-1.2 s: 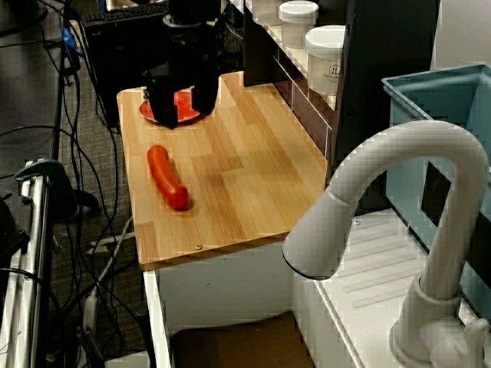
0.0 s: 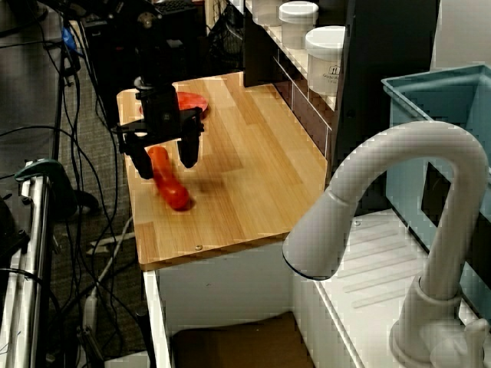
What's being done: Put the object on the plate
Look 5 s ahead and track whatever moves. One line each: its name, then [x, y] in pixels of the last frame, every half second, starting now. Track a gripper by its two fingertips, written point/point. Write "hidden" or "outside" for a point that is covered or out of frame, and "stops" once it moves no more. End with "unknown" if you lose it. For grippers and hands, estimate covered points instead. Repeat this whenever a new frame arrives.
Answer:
red toy sausage: [166, 179] [166, 179] [166, 179] [164, 178] [163, 158] [168, 127] [174, 110] [180, 94] [180, 96] [178, 103] [177, 105]
black robot gripper: [147, 178]/[189, 166] [143, 183]/[186, 172] [143, 187]/[185, 176] [145, 190]/[181, 180] [147, 169]/[178, 160] [154, 139]/[182, 128] [162, 122]/[186, 109] [170, 105]/[189, 90] [170, 105]/[191, 89] [167, 110]/[193, 93] [165, 106]/[193, 89]

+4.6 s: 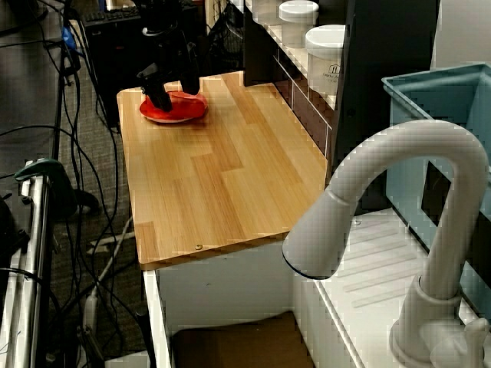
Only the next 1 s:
black robot gripper: [166, 110]/[193, 94] [165, 104]/[192, 88] [164, 98]/[191, 83]

